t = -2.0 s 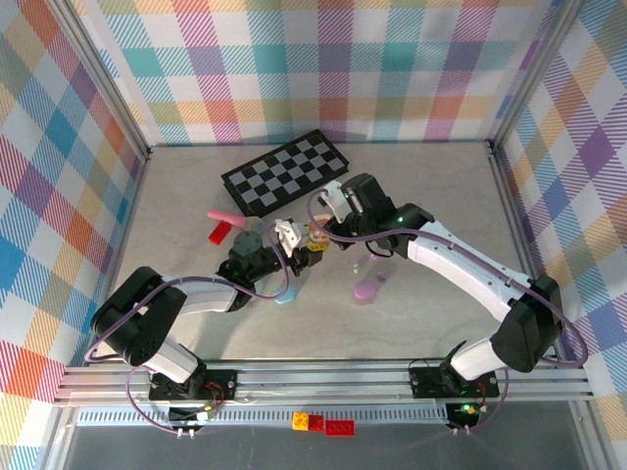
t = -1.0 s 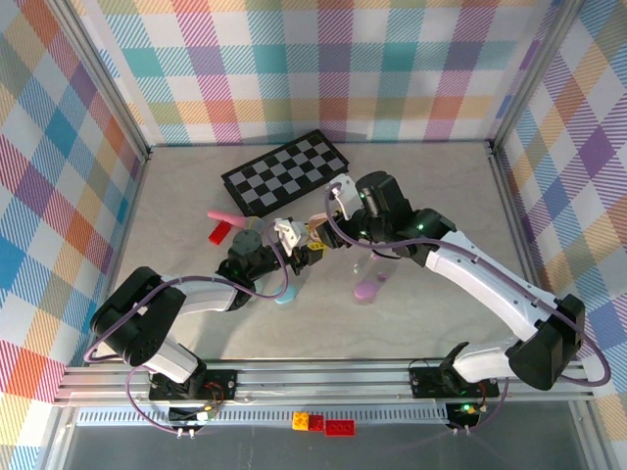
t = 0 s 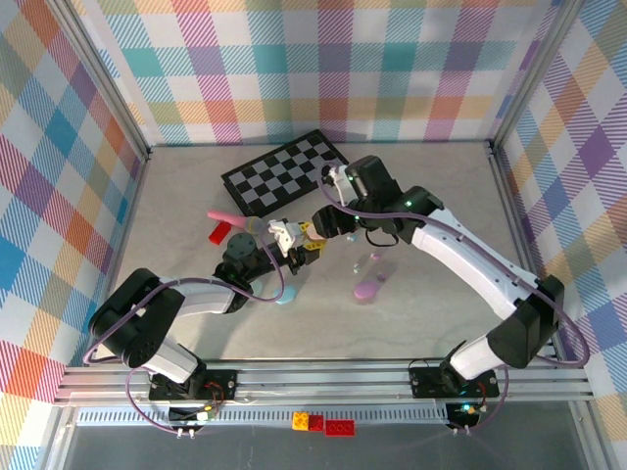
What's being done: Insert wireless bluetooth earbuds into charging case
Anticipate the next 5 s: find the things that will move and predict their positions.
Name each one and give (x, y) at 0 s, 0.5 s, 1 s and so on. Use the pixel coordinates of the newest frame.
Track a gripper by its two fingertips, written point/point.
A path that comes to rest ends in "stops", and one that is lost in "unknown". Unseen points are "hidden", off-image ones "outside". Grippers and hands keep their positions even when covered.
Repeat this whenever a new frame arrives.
peach earbud charging case: (316, 231) (315, 228) (313, 224) (336, 227) (365, 231) (395, 236) (395, 240) stops
robot's left gripper: (319, 229)/(325, 239) (317, 225)/(323, 235) (316, 221)/(322, 232) (312, 216)/(326, 241) (315, 224)/(332, 259) (329, 247)/(342, 279) (344, 254)/(354, 285) (363, 270)/(369, 299) (364, 280)/(369, 302) (366, 285)/(369, 297) (361, 276)/(364, 288)
robot's right gripper: (323, 216)/(348, 205) (321, 219)/(338, 225) (319, 216)/(324, 221) (323, 215)/(325, 218) (379, 220)/(382, 224) (402, 231)/(406, 236) (407, 226)/(419, 243) (417, 228)/(433, 245) (420, 229)/(438, 245) (421, 232)/(439, 247) (409, 235)/(426, 248)

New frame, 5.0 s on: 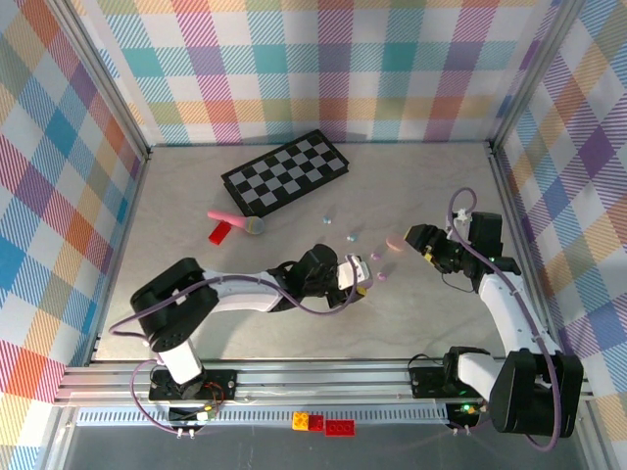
purple earbud charging case: (363, 282) (356, 265) (357, 263) (358, 262) (357, 257) (355, 243) (354, 228) stops
robot's left gripper: (361, 276)/(364, 289) (352, 257)/(357, 270) (355, 257)/(359, 270) (355, 256)/(360, 269) (356, 253)/(361, 266) (341, 235)/(355, 264) (349, 221)/(362, 246) (355, 218)/(364, 239) (358, 220)/(365, 239) stops
robot's right gripper: (410, 235)/(426, 248) (364, 251)/(374, 258) (357, 253)/(364, 258) (358, 253)/(363, 257) (357, 253)/(361, 256) (358, 230)/(360, 234) (362, 212)/(361, 218) stops

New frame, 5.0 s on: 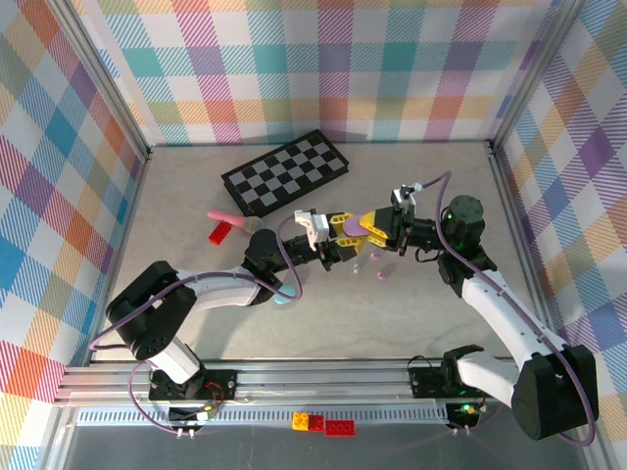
purple earbud charging case: (356, 226) (352, 231) (349, 235) (347, 235) (342, 235) (339, 234) (335, 233) (331, 230) stops
robot's left gripper: (360, 222)/(365, 236) (355, 222)/(360, 236) (350, 232)/(353, 246) (350, 236)/(353, 249) (349, 238)/(351, 251) (347, 238)/(349, 251) (339, 236)/(342, 248) (334, 232)/(338, 245) stops
robot's right gripper: (362, 215)/(362, 220) (367, 205)/(373, 217) (362, 235)/(383, 213) (351, 240)/(373, 212) (352, 221)/(378, 197) (348, 221)/(374, 197) (378, 216)/(406, 204) (391, 239)/(413, 249) (378, 268)/(389, 280) (377, 266)/(387, 278) (377, 262)/(386, 271)

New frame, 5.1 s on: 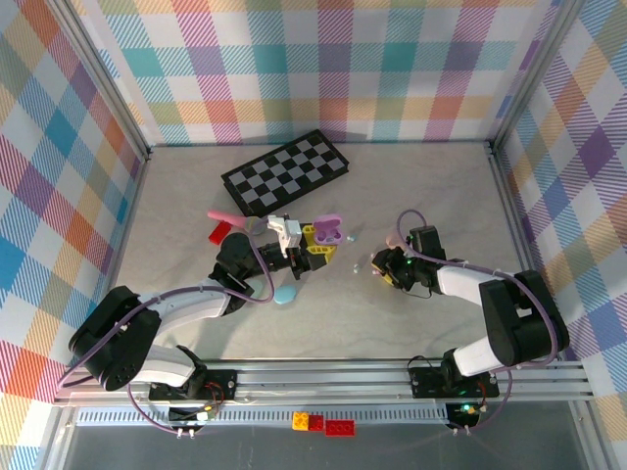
robot's right gripper: (377, 261)/(386, 270) (377, 260)/(384, 268) (377, 262)/(382, 267) (379, 262)/(381, 265) (383, 248)/(387, 250) (367, 229)/(372, 230) (345, 219)/(349, 220) (335, 218)/(339, 218) (332, 215)/(335, 215) (331, 218)/(335, 218) (328, 219)/(336, 219)

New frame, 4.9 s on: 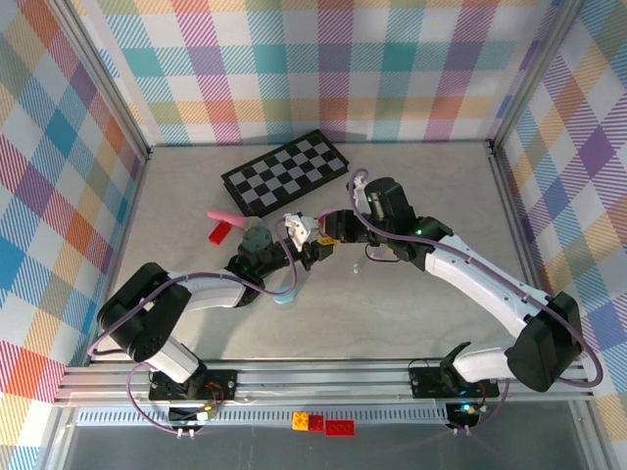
purple earbud charging case: (329, 223) (328, 222) (317, 225) (315, 224) (315, 225) (315, 226) (315, 227) (317, 230) (319, 233) stops
robot's left gripper: (332, 225)/(338, 235) (330, 224)/(337, 234) (319, 227)/(326, 237) (316, 227)/(323, 238) (316, 228)/(323, 239) (316, 229)/(323, 239) (316, 229)/(323, 239) (317, 230)/(324, 241) (321, 235)/(327, 245) stops
robot's right gripper: (328, 219)/(336, 219) (342, 221)/(358, 221) (383, 239)/(397, 247) (372, 244)/(382, 255) (374, 245)/(383, 256) (375, 248)/(379, 253) (373, 246)/(376, 250) (376, 248)/(379, 250) (375, 243)/(380, 244) (363, 232)/(369, 231) (341, 221)/(347, 219)

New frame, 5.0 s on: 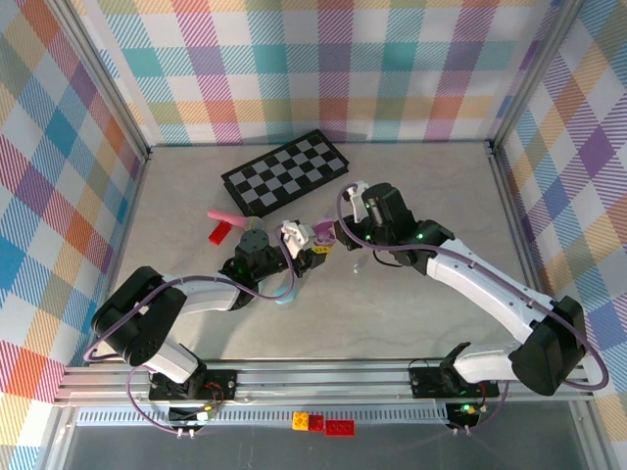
purple earbud charging case: (324, 232) (323, 233) (323, 233) (323, 233) (323, 233) (322, 234) (323, 234) (323, 229) (320, 226) (341, 230) (370, 236)
robot's left gripper: (325, 234)/(331, 245) (325, 234)/(331, 245) (325, 234)/(331, 245) (325, 234)/(331, 245) (325, 233)/(331, 243) (324, 234)/(330, 245) (323, 232)/(329, 243) (323, 227)/(329, 237) (323, 222)/(329, 233) (317, 218)/(332, 242) (306, 230)/(326, 260)
robot's right gripper: (341, 221)/(347, 218) (337, 226)/(343, 224) (337, 228)/(343, 225) (334, 230)/(341, 226) (332, 228)/(350, 220) (322, 204)/(343, 201) (326, 214)/(349, 210) (335, 214)/(350, 220) (322, 215)/(327, 222) (330, 216)/(333, 221) (389, 235)/(392, 240)

